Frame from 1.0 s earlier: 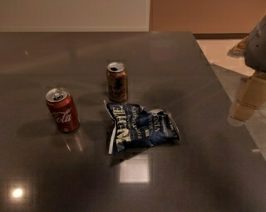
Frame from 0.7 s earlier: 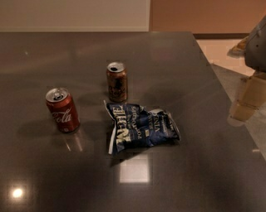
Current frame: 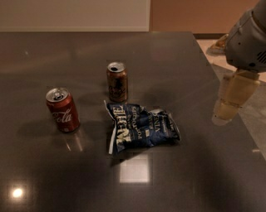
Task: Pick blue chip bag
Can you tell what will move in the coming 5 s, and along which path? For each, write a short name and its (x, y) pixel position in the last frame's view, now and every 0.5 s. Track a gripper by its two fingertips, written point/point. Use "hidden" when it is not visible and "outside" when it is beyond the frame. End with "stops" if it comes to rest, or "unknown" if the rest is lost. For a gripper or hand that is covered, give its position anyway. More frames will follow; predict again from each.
blue chip bag: (140, 127) (140, 127) (140, 127) (140, 127) (140, 127) (140, 127) (140, 127) (140, 127) (140, 130) (144, 123) (147, 116)
robot gripper: (208, 52)/(217, 123) (182, 58)/(196, 125) (167, 67)/(185, 131) (156, 76)/(177, 140) (148, 85)/(170, 149) (144, 90)/(168, 153) (140, 94)/(165, 156) (140, 99)/(160, 151) (145, 112)/(155, 139) (151, 107)/(158, 126) (157, 102)/(160, 113)

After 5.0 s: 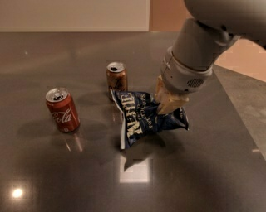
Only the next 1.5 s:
blue chip bag: (147, 116) (149, 102) (151, 89) (153, 79)
robot gripper: (157, 102)/(160, 113) (161, 87)/(164, 99) (165, 72)/(167, 85) (168, 62)/(170, 76)

